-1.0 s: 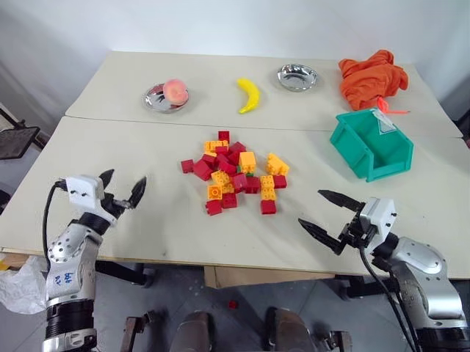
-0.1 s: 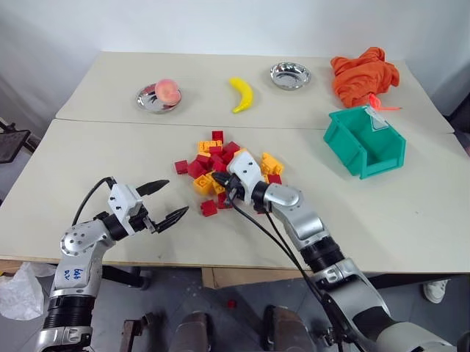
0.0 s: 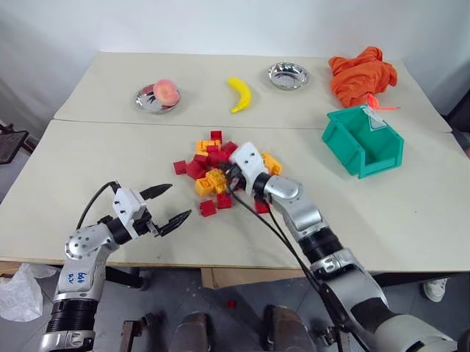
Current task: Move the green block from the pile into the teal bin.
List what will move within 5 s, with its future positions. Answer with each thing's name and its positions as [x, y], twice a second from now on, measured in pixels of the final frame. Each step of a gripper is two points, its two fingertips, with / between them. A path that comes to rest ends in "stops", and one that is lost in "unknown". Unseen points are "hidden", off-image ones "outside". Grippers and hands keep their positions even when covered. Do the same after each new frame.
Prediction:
green block: hidden [242, 164] [245, 164] [250, 164] [252, 163] [254, 162] [255, 162] [255, 164] [253, 165] [247, 164] [243, 164]
large yellow block: hidden [267, 140] [271, 141] [276, 141] [278, 142] [279, 141] [280, 141] [281, 140] [278, 139] [272, 139] hidden
small yellow block: hidden [248, 153] [250, 153] [255, 153] [257, 153] [257, 153] [258, 153] [258, 153] [254, 153] [249, 152] [244, 151]
red block: hidden [258, 177] [262, 180] [266, 181] [268, 181] [269, 181] [271, 182] [271, 182] [268, 181] [263, 181] [260, 179]
left gripper: [173, 184]/[192, 210] [168, 180]/[190, 203] [157, 181]/[177, 205] [216, 169]/[224, 195] [250, 155]/[254, 166] [251, 148]/[258, 166] [254, 149]/[262, 170] [261, 154]/[266, 166] [254, 137]/[262, 160] [202, 154]/[213, 181] [184, 174]/[195, 203]
right gripper: [220, 164]/[219, 167] [245, 168]/[244, 171] [304, 192]/[299, 199] [350, 204]/[330, 223] [358, 202]/[331, 224] [355, 202]/[328, 223] [352, 192]/[324, 216] [350, 187]/[323, 212] [353, 187]/[326, 211] [287, 159]/[269, 183] [246, 153]/[234, 176]

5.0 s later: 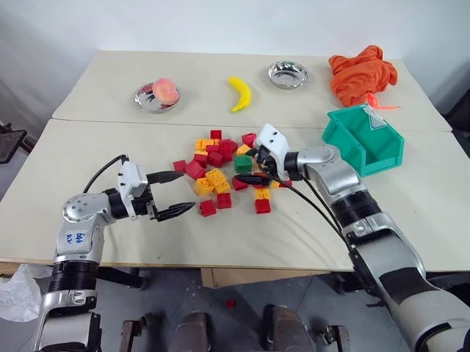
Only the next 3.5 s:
green block: [243, 164] [238, 163] [236, 166] [234, 159] [232, 151] [329, 188] [359, 175] [378, 149]
left gripper: [184, 174]/[195, 203] [180, 173]/[191, 205] [173, 183]/[184, 216] [178, 182]/[188, 215] [184, 180]/[193, 214] [200, 185]/[209, 218] [215, 177]/[224, 211] [225, 164]/[237, 198]
right gripper: [246, 153]/[234, 176] [242, 147]/[229, 169] [238, 155]/[230, 179] [237, 150]/[230, 169] [236, 144]/[231, 159] [336, 185]/[324, 195] [366, 167]/[357, 174] [381, 133]/[380, 139]

